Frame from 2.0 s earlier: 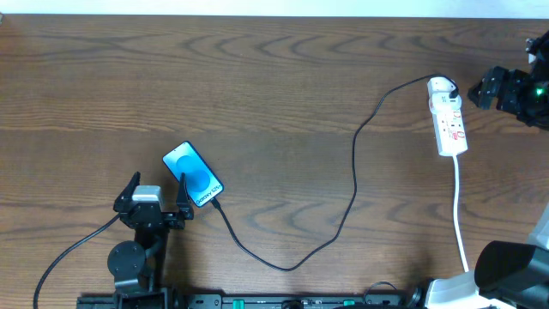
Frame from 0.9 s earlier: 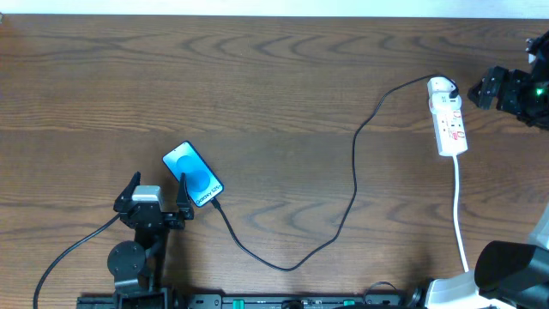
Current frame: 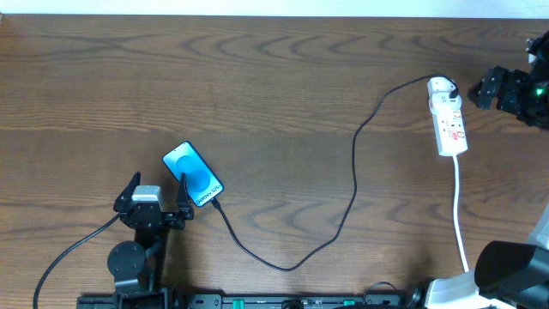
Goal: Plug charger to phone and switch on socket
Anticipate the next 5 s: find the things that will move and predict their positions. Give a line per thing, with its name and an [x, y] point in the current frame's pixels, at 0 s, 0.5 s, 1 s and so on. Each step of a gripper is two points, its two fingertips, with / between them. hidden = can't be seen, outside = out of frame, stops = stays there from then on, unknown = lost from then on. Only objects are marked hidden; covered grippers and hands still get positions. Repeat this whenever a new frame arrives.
robot's right gripper: [471, 94]/[517, 109] [468, 70]/[513, 85] [424, 56]/[470, 61] [403, 88]/[444, 96] [398, 108]/[437, 116] [401, 118]/[442, 122] [399, 138]/[441, 138] [398, 156]/[439, 155] [409, 162]/[451, 166] [408, 168]/[454, 170] [402, 170]/[451, 169]

